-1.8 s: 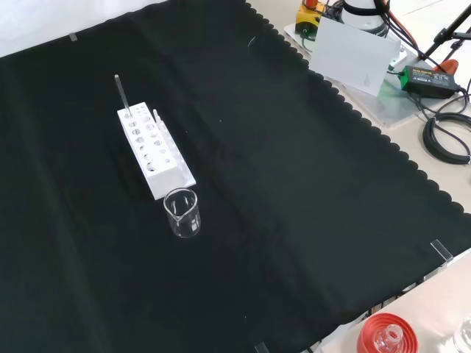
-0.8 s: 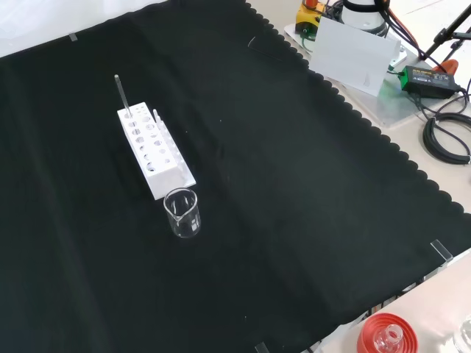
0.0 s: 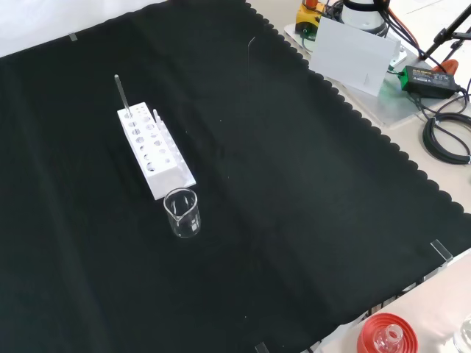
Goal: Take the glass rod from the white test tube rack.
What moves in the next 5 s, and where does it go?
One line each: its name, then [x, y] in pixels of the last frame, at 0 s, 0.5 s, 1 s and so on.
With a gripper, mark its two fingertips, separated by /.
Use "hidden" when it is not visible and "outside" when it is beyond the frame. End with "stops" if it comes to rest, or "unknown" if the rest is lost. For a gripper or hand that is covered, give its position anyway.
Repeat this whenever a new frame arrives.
white and black robot gripper: outside outside outside outside outside outside outside outside [89, 1]/[145, 10] [86, 10]/[141, 18] [86, 27]/[139, 32]

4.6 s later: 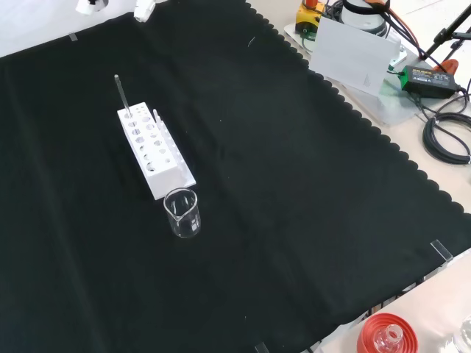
white and black robot gripper: [85, 12]/[141, 20] [86, 31]/[139, 35] [87, 49]/[137, 50] [87, 64]/[135, 63] [92, 76]/[137, 73] [99, 86]/[140, 83] [105, 94]/[142, 91] [111, 100]/[141, 97] [113, 98]/[136, 96] [112, 96]/[132, 94] [113, 96]/[131, 94]

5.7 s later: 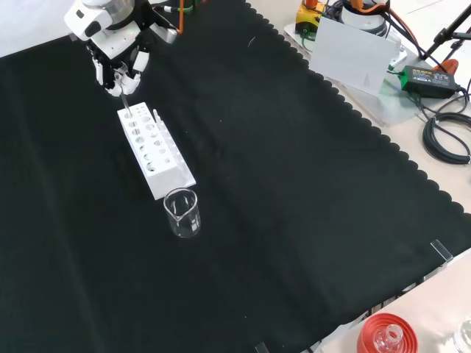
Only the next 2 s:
clear glass rod: [127, 108] [127, 101] [126, 90] [125, 75] [129, 65]
white and black robot gripper: [117, 94]/[126, 93] [122, 85]/[130, 84] [120, 70]/[130, 68] [124, 51]/[133, 49] [128, 39]/[138, 38]

